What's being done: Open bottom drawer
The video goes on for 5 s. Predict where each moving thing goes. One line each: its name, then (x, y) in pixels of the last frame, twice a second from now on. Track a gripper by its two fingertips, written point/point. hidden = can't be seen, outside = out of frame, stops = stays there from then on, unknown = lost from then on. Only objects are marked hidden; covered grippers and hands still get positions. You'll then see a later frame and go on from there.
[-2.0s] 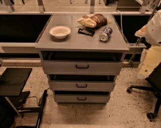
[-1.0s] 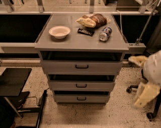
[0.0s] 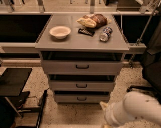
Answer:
white robot gripper with yellow fingers: (100, 103)/(97, 127) (103, 99)/(98, 127) (105, 96)/(99, 126) (106, 86)/(98, 113) (105, 88)/(97, 114) (100, 94)/(92, 118) (97, 101)/(89, 123) (96, 103)/(88, 125) (95, 106)/(88, 127) (97, 104)/(88, 123) (98, 98)/(87, 115)

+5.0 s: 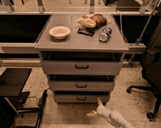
white robot gripper with yellow fingers: (98, 98)/(87, 115) (98, 97)/(87, 114) (97, 95)/(86, 112) (96, 94)/(85, 112) (98, 92)/(87, 110) (100, 90)/(89, 107) (101, 90)/(91, 106) (103, 90)/(91, 107) (104, 93)/(92, 109) (105, 99)/(93, 114) (102, 98)/(92, 113)

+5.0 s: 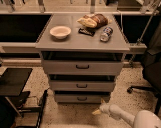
white robot gripper with yellow fingers: (102, 98)/(92, 113) (102, 98)/(92, 113) (100, 99)/(91, 115) (98, 98)/(88, 115) (96, 94)/(87, 113) (96, 93)/(87, 111) (97, 91)/(88, 109) (97, 91)/(88, 109) (99, 92)/(90, 111) (102, 92)/(93, 110) (103, 92)/(94, 107)

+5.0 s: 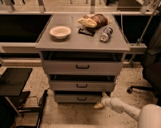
gray drawer with black handle: (82, 97) (82, 97) (82, 97) (82, 97) (82, 97) (82, 97) (82, 97) (82, 98) (82, 99) (82, 100) (81, 100)
white robot gripper with yellow fingers: (103, 92)/(94, 107) (103, 92)/(94, 106) (98, 92)/(89, 109) (98, 92)/(89, 107) (97, 92)/(90, 105) (97, 93)/(91, 102) (96, 93)/(92, 99) (95, 93)/(92, 100) (95, 95)/(92, 101) (94, 97)/(92, 103) (94, 98)/(92, 104)

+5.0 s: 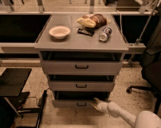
gray drawer with black handle: (81, 100) (81, 101) (81, 101) (81, 102) (81, 102) (82, 102) (82, 103) (82, 104) stops
white robot gripper with yellow fingers: (94, 98)/(92, 104) (94, 99)/(91, 105) (94, 100)/(92, 106) (94, 101)/(92, 107) (95, 102)/(92, 108) (95, 102)/(92, 108) (95, 104)/(92, 109) (95, 105)/(92, 111) (94, 106)/(91, 112) (93, 106)/(91, 111) (93, 107)/(90, 112)

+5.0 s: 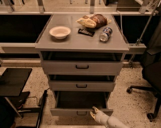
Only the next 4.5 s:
gray drawer with black handle: (81, 104) (82, 105) (82, 106) (82, 106) (82, 107) (82, 107) stops
white robot gripper with yellow fingers: (93, 107)/(90, 112) (93, 108)/(90, 114) (93, 110)/(91, 115) (93, 110)/(91, 115) (93, 112)/(91, 117) (94, 113)/(91, 118) (94, 113)/(91, 119) (93, 115)/(90, 119) (90, 120)/(87, 123) (87, 125)/(84, 127)

